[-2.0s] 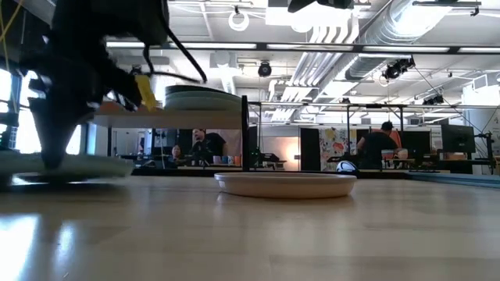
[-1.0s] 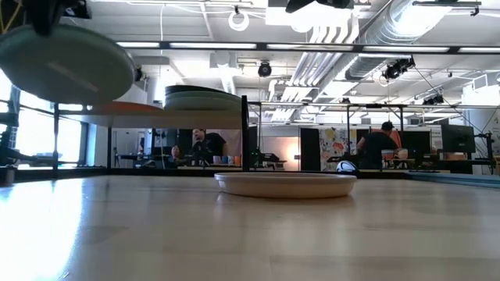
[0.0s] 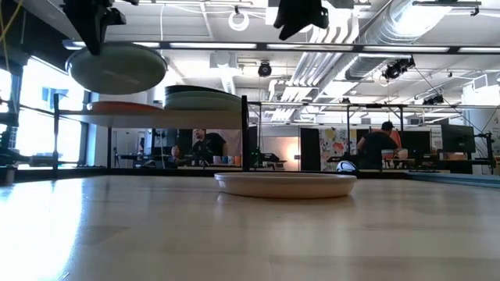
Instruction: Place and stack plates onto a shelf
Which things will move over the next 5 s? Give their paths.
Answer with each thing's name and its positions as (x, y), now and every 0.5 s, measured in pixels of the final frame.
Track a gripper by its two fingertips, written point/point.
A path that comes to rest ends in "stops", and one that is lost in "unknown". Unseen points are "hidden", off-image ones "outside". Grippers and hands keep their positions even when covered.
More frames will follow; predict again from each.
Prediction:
pale green plate: (116, 68) (117, 72) (120, 83) (124, 94) (125, 97) (126, 100) stops
robot's left gripper: (98, 56)/(98, 56) (101, 66)/(101, 66) (101, 77)/(101, 77) (105, 87)/(105, 87) (107, 92)/(107, 92) (113, 94)/(112, 94) (113, 94)/(110, 94) (106, 92)/(104, 92) (115, 84)/(115, 84) (122, 93)/(121, 93) (121, 96)/(121, 96)
robot's right gripper: (275, 28)/(280, 37) (276, 44)/(280, 52) (277, 47)/(280, 54) stops

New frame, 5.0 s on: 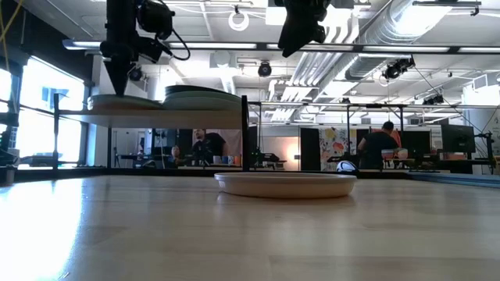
robot's left gripper: (121, 96)/(121, 96) (123, 99)/(123, 99) (131, 88)/(131, 88) (122, 66)/(122, 65) (97, 24)/(97, 23) (44, 39)/(43, 38) (23, 56)/(22, 55) (44, 56)/(43, 55) (57, 63)/(56, 62) (57, 71)/(57, 70) (58, 83)/(58, 82)
robot's right gripper: (279, 49)/(283, 55) (279, 49)/(283, 55) (279, 49)/(283, 55) (278, 43)/(283, 52) (279, 23)/(285, 36) (286, 34)/(290, 49) (293, 101)/(291, 108) (287, 162)/(284, 163) (278, 183)/(277, 181) (283, 201)/(282, 197) (287, 192)/(287, 192)

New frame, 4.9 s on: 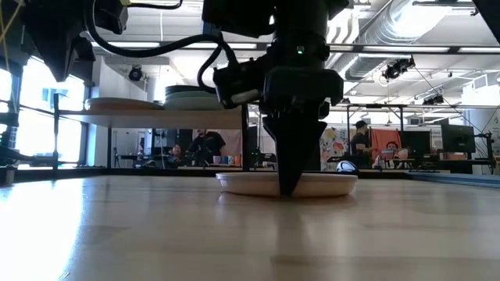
beige plate: (287, 184) (285, 163) (289, 154) (256, 119) (226, 86) (209, 61) (202, 49) (201, 44) (201, 40) (178, 41) (151, 43)
robot's left gripper: (61, 81)/(60, 81) (57, 84)/(56, 83) (45, 87)/(39, 84) (87, 76)/(89, 69) (103, 64)/(112, 56) (116, 63)/(126, 55) (123, 59)/(134, 51) (125, 74)/(136, 67) (141, 72)/(142, 71) (140, 76)/(140, 76) (120, 73)/(120, 72)
robot's right gripper: (286, 196)/(286, 195) (282, 155)/(282, 155) (283, 138)/(283, 138) (279, 103)/(279, 103) (274, 51)/(274, 51) (257, 31)/(257, 31) (250, 30)/(250, 30) (240, 16)/(240, 16) (246, 21)/(246, 21) (254, 25)/(251, 25) (263, 30)/(254, 36)

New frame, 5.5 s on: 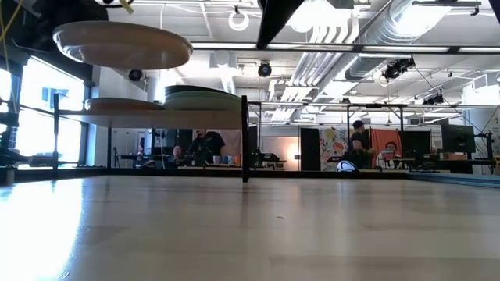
beige plate: (123, 44) (126, 52) (130, 45) (130, 51) (123, 78) (123, 94) (124, 96) (125, 98) (127, 100) stops
robot's left gripper: (89, 64)/(89, 64) (87, 64)/(87, 64) (92, 41)/(92, 41) (97, 44)/(97, 44) (86, 67)/(86, 67) (92, 83)/(92, 84) (92, 87)/(94, 88) (92, 88)/(101, 88) (92, 87)/(103, 87) (108, 94)/(117, 94) (104, 101)/(114, 101)
robot's right gripper: (261, 45)/(259, 48) (264, 67)/(261, 67) (270, 84)/(268, 83) (275, 91)/(274, 92) stops

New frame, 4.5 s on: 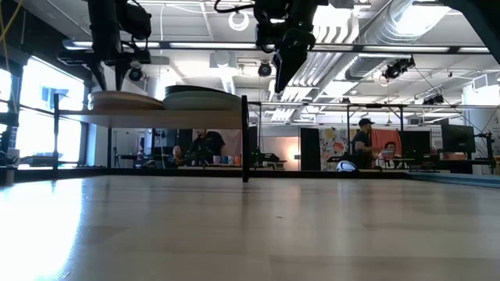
robot's left gripper: (108, 94)/(117, 94) (104, 101)/(114, 101) (126, 86)/(135, 84) (127, 61)/(135, 57) (92, 48)/(96, 41) (1, 48)/outside outside outside outside outside outside
robot's right gripper: (279, 90)/(277, 92) (279, 90)/(277, 93) (279, 90)/(277, 92) (288, 91)/(288, 94) (287, 81)/(290, 86) (273, 52)/(279, 62) (247, 9)/(256, 28) outside/(258, 17) stops

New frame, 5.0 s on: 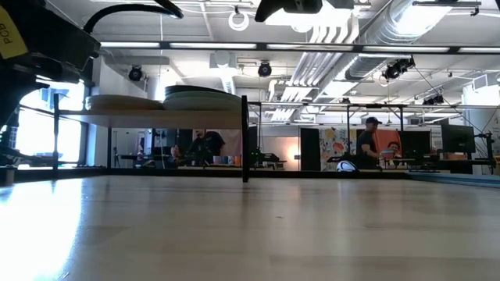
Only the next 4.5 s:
robot's left gripper: outside outside outside outside outside outside outside outside outside (15, 52)/(15, 52)
robot's right gripper: outside/(258, 18) outside/(271, 11) outside/(293, 7) outside/(294, 6) outside/(293, 5) outside/(291, 4) outside/(290, 3) outside/(290, 3) outside/(286, 6) outside/(280, 11)

